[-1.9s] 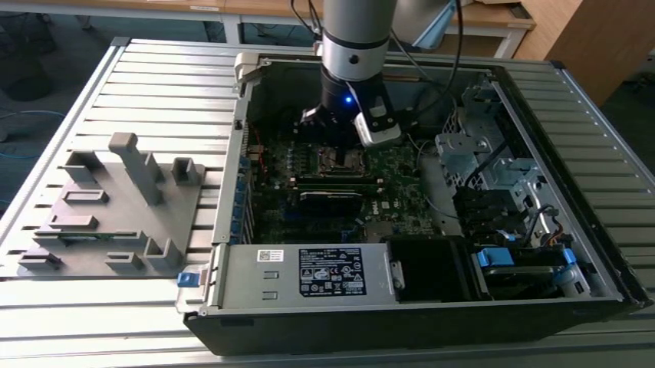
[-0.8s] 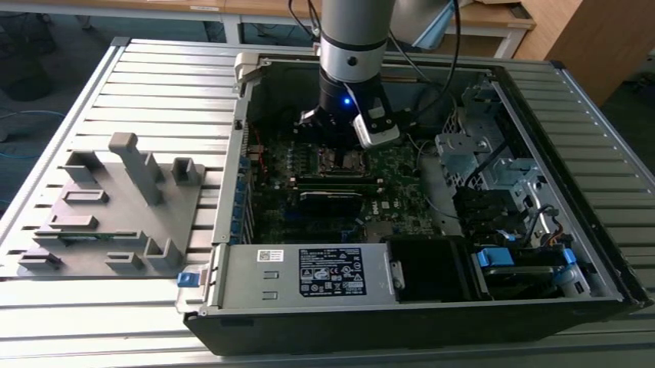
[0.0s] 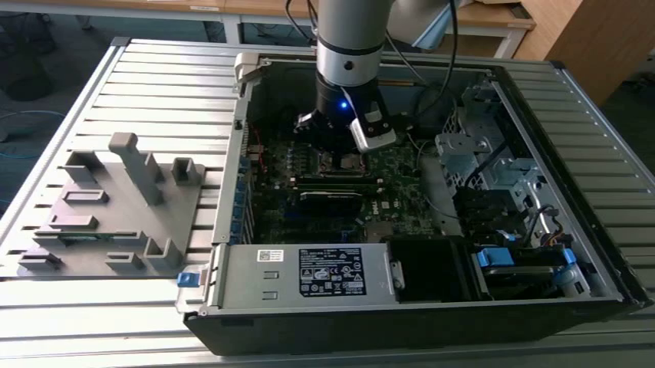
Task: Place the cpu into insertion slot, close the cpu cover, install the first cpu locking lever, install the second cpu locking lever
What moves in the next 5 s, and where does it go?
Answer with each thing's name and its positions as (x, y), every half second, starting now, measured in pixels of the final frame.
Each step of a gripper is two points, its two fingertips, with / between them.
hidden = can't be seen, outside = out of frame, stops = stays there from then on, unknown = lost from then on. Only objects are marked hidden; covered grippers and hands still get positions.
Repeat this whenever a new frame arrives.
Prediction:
gripper: (340, 165)/(340, 165) (339, 167)/(339, 167) (338, 168)/(338, 168) (338, 168)/(338, 168) (338, 168)/(338, 168) (336, 169)/(336, 169) (333, 170)/(333, 170) (332, 174)/(332, 174) stops

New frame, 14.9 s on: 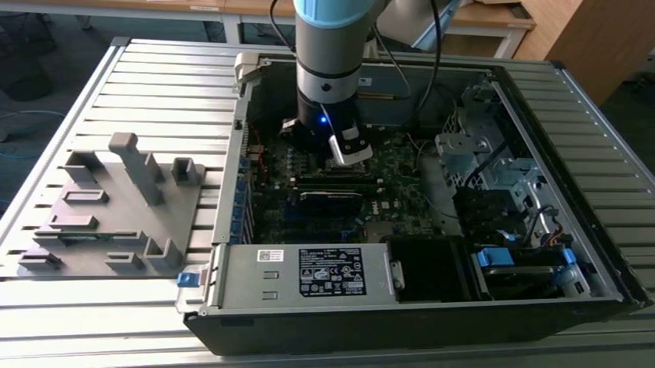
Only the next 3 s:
gripper: (326, 165)/(325, 165) (327, 162)/(326, 162) (330, 160)/(330, 160) (336, 159)/(335, 159) (341, 157)/(341, 157) stops

